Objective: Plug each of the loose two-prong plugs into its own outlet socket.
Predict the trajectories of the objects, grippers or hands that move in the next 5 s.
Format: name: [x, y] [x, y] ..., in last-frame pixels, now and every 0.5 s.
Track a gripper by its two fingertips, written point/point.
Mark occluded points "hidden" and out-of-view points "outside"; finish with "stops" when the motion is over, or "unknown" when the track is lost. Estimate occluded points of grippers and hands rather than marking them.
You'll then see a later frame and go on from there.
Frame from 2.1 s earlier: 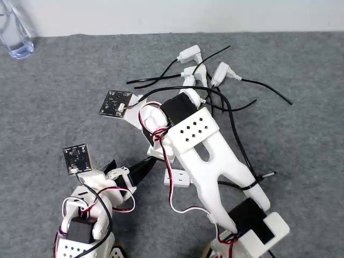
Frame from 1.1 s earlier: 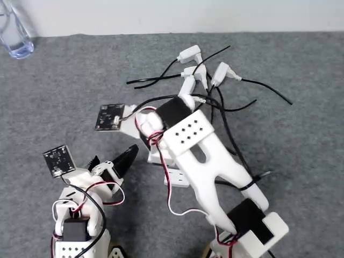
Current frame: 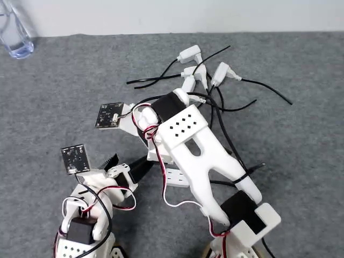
left gripper: [117, 154]/[154, 156] [117, 155]/[158, 155] [117, 155]/[156, 156] [118, 156]/[158, 153] [105, 158]/[145, 149] [93, 160]/[131, 146] stops
right gripper: [173, 160]/[182, 152] [176, 155]/[185, 147] [174, 160]/[183, 152] [182, 152]/[191, 144] [180, 162]/[189, 154] [178, 172]/[187, 164] [177, 173]/[185, 165] [176, 174]/[184, 166] [175, 176]/[184, 168] [175, 178]/[184, 170] [175, 179]/[183, 171]

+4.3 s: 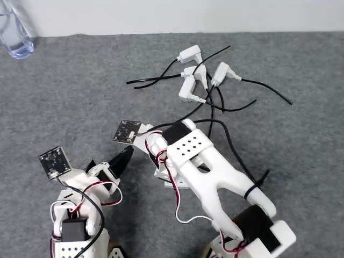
right gripper: [175, 178]/[184, 170] [175, 179]/[184, 171] [174, 179]/[182, 171] [173, 182]/[182, 174] [173, 184]/[182, 176] [175, 184]/[183, 176] [176, 184]/[184, 176] [181, 170]/[189, 162] [194, 129]/[203, 121] [207, 78]/[218, 73] [198, 75]/[209, 69]

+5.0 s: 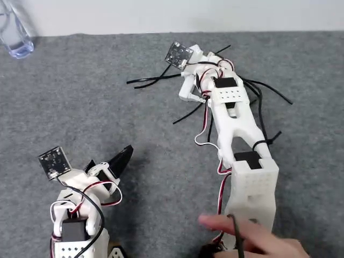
left gripper: [93, 160]/[131, 146] [93, 160]/[131, 146] [93, 160]/[131, 146] [84, 160]/[131, 162] [67, 164]/[110, 156] [71, 171]/[114, 168] [90, 176]/[137, 181] [90, 175]/[126, 176] [87, 175]/[100, 176] [86, 175]/[95, 176] [86, 175]/[95, 176]
right gripper: [198, 75]/[209, 69] [196, 76]/[207, 70] [196, 106]/[218, 90] [223, 132]/[275, 110] [247, 153]/[288, 148] [241, 171]/[274, 168] [242, 186]/[260, 184] [243, 186]/[254, 184] [238, 186]/[247, 184] stops

